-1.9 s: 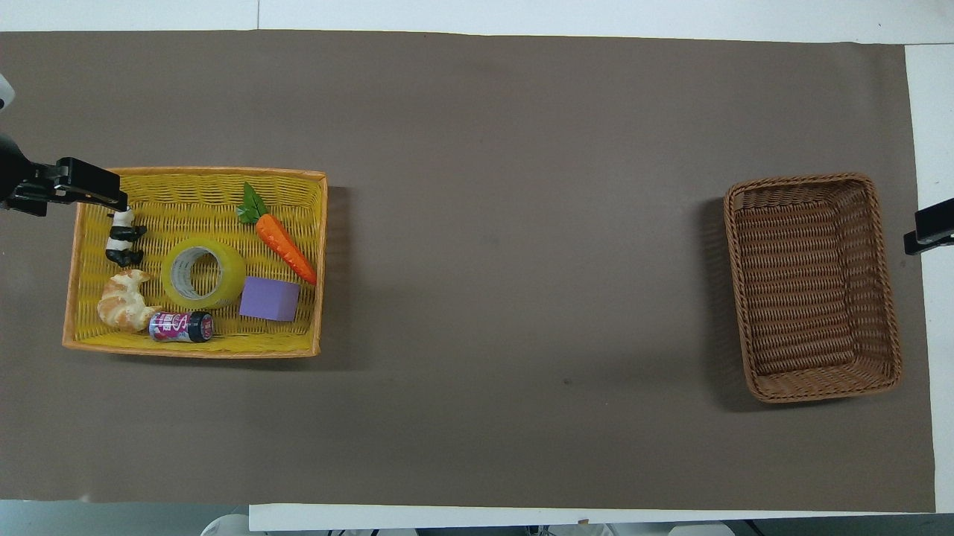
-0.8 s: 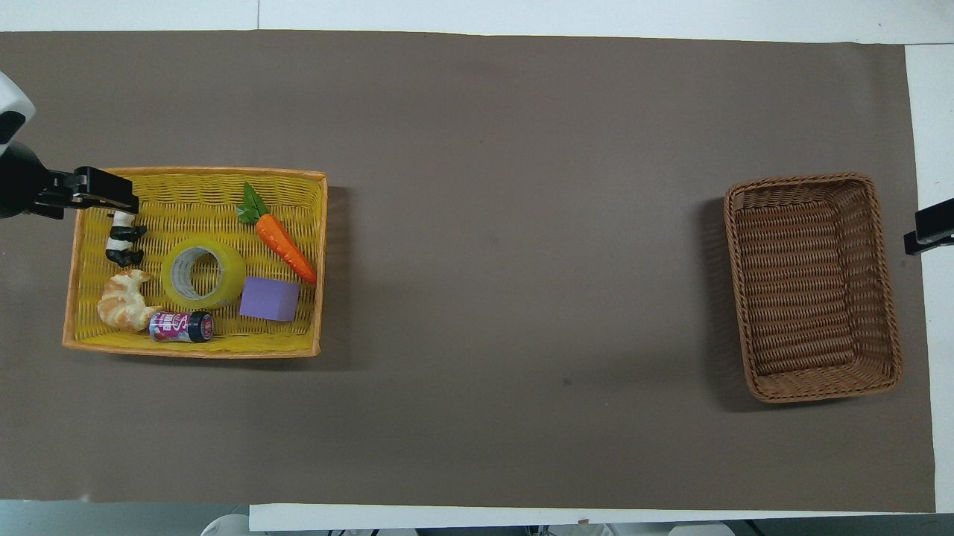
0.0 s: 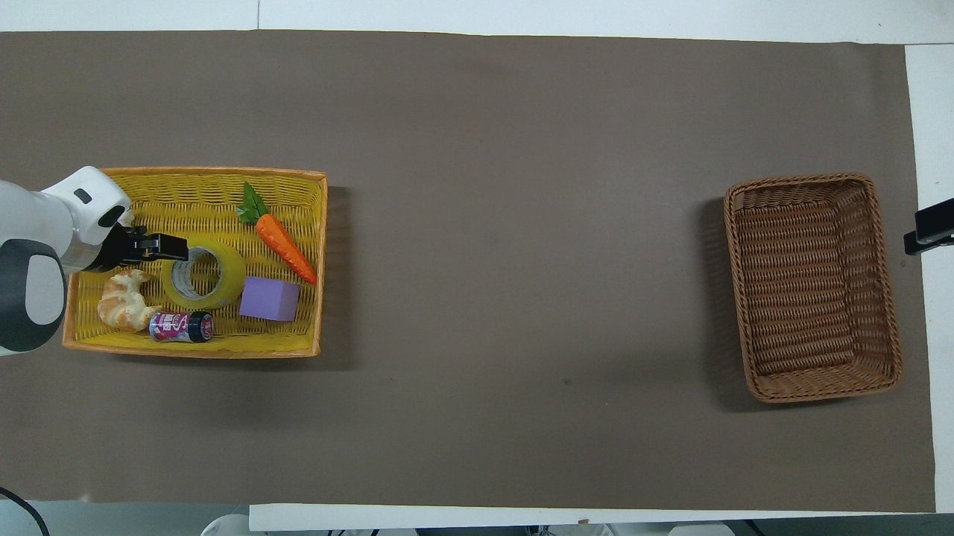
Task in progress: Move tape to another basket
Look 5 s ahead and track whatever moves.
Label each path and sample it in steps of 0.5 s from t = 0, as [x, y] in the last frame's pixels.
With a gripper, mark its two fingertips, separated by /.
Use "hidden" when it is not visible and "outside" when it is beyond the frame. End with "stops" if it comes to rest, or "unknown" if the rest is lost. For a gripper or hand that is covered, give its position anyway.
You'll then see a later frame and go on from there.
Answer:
yellow tape roll: [203, 274] [203, 274] [203, 274] [203, 274] [203, 272] [212, 214] [311, 184] [401, 182] [416, 183] stops
robot's left gripper: [178, 250]/[124, 253] [191, 258]/[138, 261] [194, 264]/[143, 267] [195, 269]/[162, 270] [184, 271]/[173, 272] [157, 208]/[144, 209] [305, 189]/[292, 192] [399, 188]/[386, 192] stops
robot's right gripper: outside/[912, 245] outside/[912, 245] outside/[912, 245] outside/[912, 245] outside/[912, 245] outside/[912, 245] outside/[912, 245] outside/[911, 245] [921, 254]/[851, 252] [774, 229]/[738, 220] [568, 205]/[539, 198]

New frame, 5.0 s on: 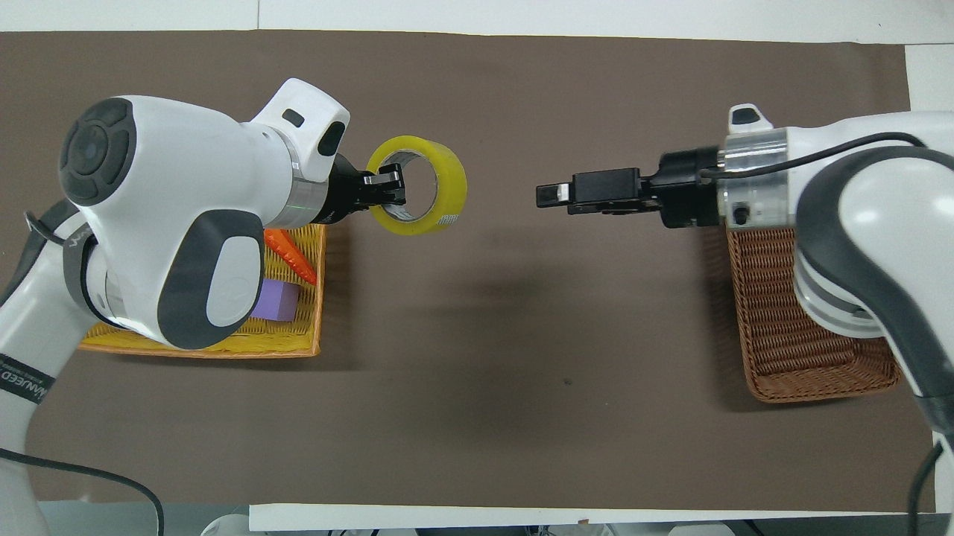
yellow tape roll: [416, 185] [416, 189] [413, 196] [412, 198] [411, 198] [411, 198] [410, 198] [407, 200] [406, 201] [524, 190] [739, 226]
robot's left gripper: [398, 192]/[385, 196] [398, 196]/[384, 200] [396, 202]/[383, 205] [394, 204]/[381, 207] [394, 204]/[381, 207] [393, 205]/[380, 208] [393, 205]/[380, 208] [389, 207]/[376, 210] [400, 199]/[362, 207] [271, 145]/[206, 165] [85, 173]/[21, 182]
robot's right gripper: [566, 205]/[537, 198] [507, 202]/[477, 198] [493, 200]/[462, 194] [474, 205]/[441, 201] [466, 206]/[432, 200] [459, 204]/[429, 192] [451, 203]/[428, 192] [442, 203]/[424, 196] [442, 204]/[423, 197] [540, 188]/[529, 179] [776, 232]/[783, 219]

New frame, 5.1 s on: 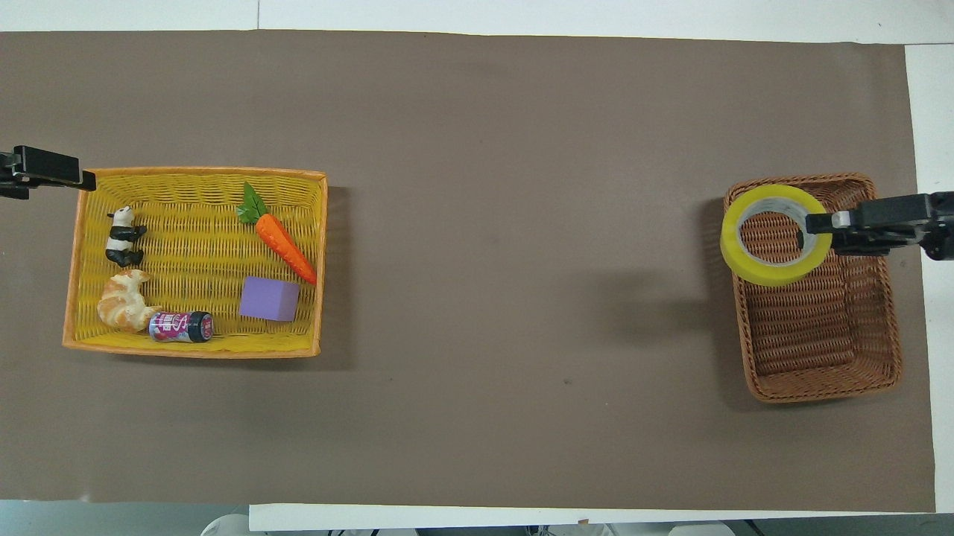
yellow tape roll: [775, 234] [794, 277] [799, 297] stops
robot's left gripper: [82, 179]/[18, 187] [80, 189]/[12, 193] [61, 197]/outside [75, 205]/outside [79, 208]/[4, 205] [70, 208]/outside stops
robot's right gripper: [801, 240]/[809, 228] [827, 278]/[830, 274] [817, 290]/[818, 289] [816, 293]/[814, 294] [831, 290]/[827, 294] [866, 255]/[846, 275] [870, 241]/[825, 259] [941, 253]/[868, 256] [944, 230]/[864, 234] outside/[878, 226] outside/[881, 222]

